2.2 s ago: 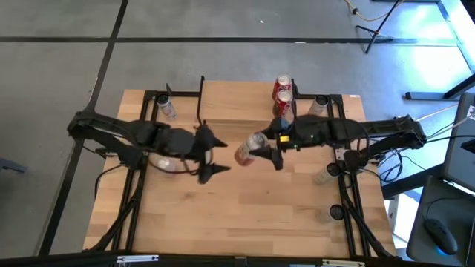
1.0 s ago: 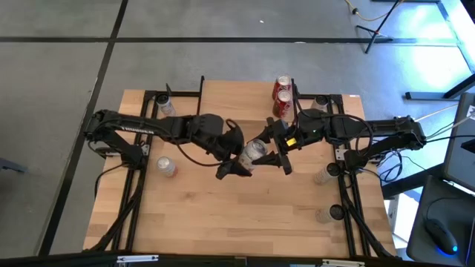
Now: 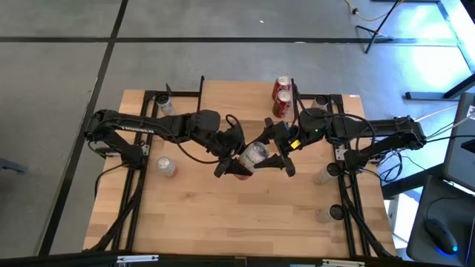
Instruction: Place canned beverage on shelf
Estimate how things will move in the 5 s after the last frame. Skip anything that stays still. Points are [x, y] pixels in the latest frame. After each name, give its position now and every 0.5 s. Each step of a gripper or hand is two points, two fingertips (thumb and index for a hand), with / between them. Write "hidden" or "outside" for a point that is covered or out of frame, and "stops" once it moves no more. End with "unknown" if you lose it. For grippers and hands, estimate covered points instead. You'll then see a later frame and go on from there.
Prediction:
silver and orange can: [251, 160] [252, 155] [258, 135] [257, 133] [256, 130] [254, 130] [255, 133] [253, 127] [257, 103] [263, 92] [263, 92]
human hand: outside outside outside outside outside outside outside outside outside [231, 260]/[237, 254] [217, 263]/[237, 248]
robot's left gripper: [256, 160]/[252, 173] [257, 154]/[255, 166] [260, 131]/[263, 143] [263, 127]/[264, 143] [263, 125]/[264, 140] [264, 126]/[264, 142] [262, 127]/[263, 142] [258, 118]/[261, 134] [259, 96]/[263, 109] [265, 87]/[270, 97] [265, 88]/[269, 98]
robot's right gripper: [254, 163]/[249, 148] [257, 163]/[250, 143] [280, 135]/[281, 117] [260, 139]/[260, 121] [251, 134]/[253, 117] [252, 133]/[254, 116] [269, 140]/[270, 123] [265, 130]/[268, 114] [273, 131]/[278, 115] [284, 135]/[288, 119] [285, 135]/[290, 120]

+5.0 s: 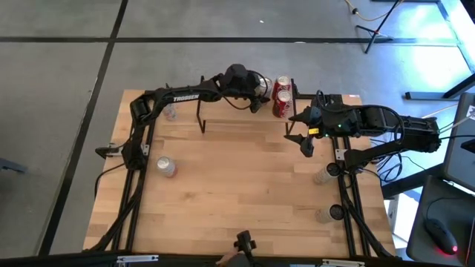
silver and pink can: [167, 167] [167, 167] [167, 167] [167, 167] [167, 167] [167, 167] [167, 167] [167, 167] [187, 192] [200, 197] hidden
human hand: [217, 263]/[237, 248] [217, 265]/[237, 247] [219, 266]/[234, 251] [221, 266]/[228, 259] outside outside outside outside outside outside outside
robot's left gripper: [265, 88]/[269, 98] [264, 87]/[270, 100] [266, 83]/[271, 97] [256, 65]/[260, 83] [218, 109]/[220, 128] [188, 158]/[195, 171] [160, 157]/[171, 171] [159, 159]/[167, 174] [164, 161]/[171, 176] [183, 187]/[198, 193] [195, 195]/[210, 198]
robot's right gripper: [285, 135]/[290, 120] [285, 135]/[290, 120] [285, 136]/[290, 120] [284, 136]/[288, 122] [285, 158]/[287, 142] [287, 174]/[288, 157] stops

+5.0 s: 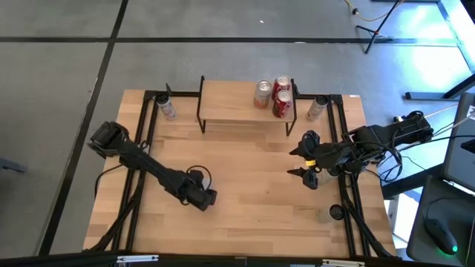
silver and pink can: hidden [210, 186] [230, 181] [240, 178] [242, 174] [245, 171] [248, 168] [256, 172] [253, 175] [248, 177] [248, 178]
robot's left gripper: [195, 195]/[210, 198] [207, 192]/[217, 198] [240, 179]/[238, 191] [251, 182]/[246, 194] [252, 179]/[247, 191] [253, 173]/[251, 185] [253, 171]/[251, 185] [227, 169]/[228, 184] [226, 175]/[227, 190] stops
robot's right gripper: [288, 171]/[290, 155] [287, 172]/[290, 155] [273, 172]/[273, 154] [247, 188]/[243, 169] [240, 182]/[238, 165] [233, 175]/[235, 158] [235, 172]/[237, 158] [251, 181]/[253, 166] [242, 179]/[247, 167] [239, 182]/[243, 170] [238, 184]/[243, 169]

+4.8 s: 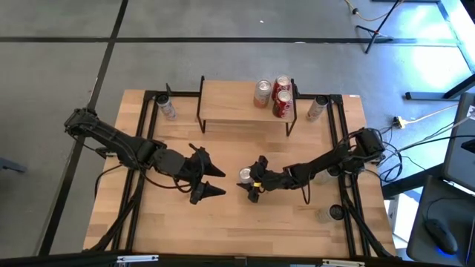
silver and pink can: [247, 177] [250, 179] [249, 180] [249, 180] [250, 184] [251, 186] [251, 189] [252, 191] stops
robot's left gripper: [226, 176]/[226, 192] [226, 173]/[227, 189] [231, 165]/[235, 181] [231, 157]/[240, 170] [234, 167]/[243, 180] [226, 179]/[233, 193] [235, 166]/[243, 179] [233, 178]/[238, 193] [240, 169]/[247, 182] [237, 182]/[242, 197] [251, 178]/[255, 193]
robot's right gripper: [238, 182]/[242, 170] [238, 187]/[243, 170] [253, 181]/[255, 163] [268, 194]/[271, 177] [258, 187]/[263, 171] [265, 189]/[267, 173] [257, 188]/[261, 172] [262, 186]/[265, 171] [258, 192]/[260, 175] [261, 182]/[264, 166] [271, 190]/[275, 174]

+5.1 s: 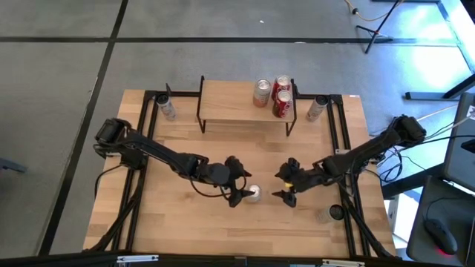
silver and pink can: [253, 194] [254, 193] [255, 190] [254, 171] [252, 134] [262, 111] [263, 108] stops
robot's left gripper: [252, 176]/[255, 193] [256, 184]/[257, 201] [256, 181]/[259, 195] [255, 161]/[259, 172] [251, 124]/[256, 135] [260, 104]/[268, 112] [261, 97]/[270, 105] [262, 96]/[271, 105] [261, 94]/[272, 105] [256, 98]/[265, 113] [246, 123]/[250, 141]
robot's right gripper: [272, 193]/[275, 176] [274, 196]/[277, 179] [274, 195]/[278, 179] [274, 193]/[278, 177] [276, 163]/[281, 148] [290, 141]/[295, 125] [294, 141]/[300, 125] [294, 142]/[300, 126] [294, 142]/[300, 126] [305, 143]/[311, 128] [322, 162]/[331, 153]

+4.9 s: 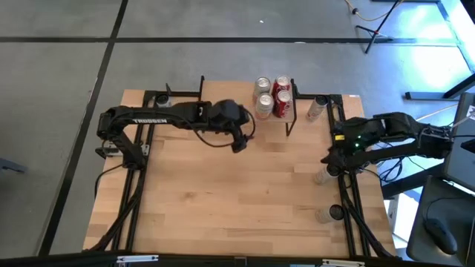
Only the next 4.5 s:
white can with black top: [327, 174] [327, 174] [327, 174] hidden hidden hidden [279, 177] hidden hidden hidden
robot's left gripper: [248, 119]/[254, 137] [241, 129]/[243, 147] [239, 130]/[240, 148] [239, 129]/[240, 147] [239, 129]/[240, 147] [238, 137]/[242, 153] [232, 173]/[231, 191] [213, 171]/[207, 189] [212, 161]/[209, 179] [213, 161]/[209, 179]
robot's right gripper: [321, 160]/[328, 150] [321, 164]/[334, 157] [325, 171]/[341, 164] [324, 175]/[341, 167] [323, 177]/[338, 170] [324, 176]/[330, 166] [299, 182]/[299, 170] [268, 177]/[267, 164] [259, 166]/[258, 154] [259, 169]/[258, 157]

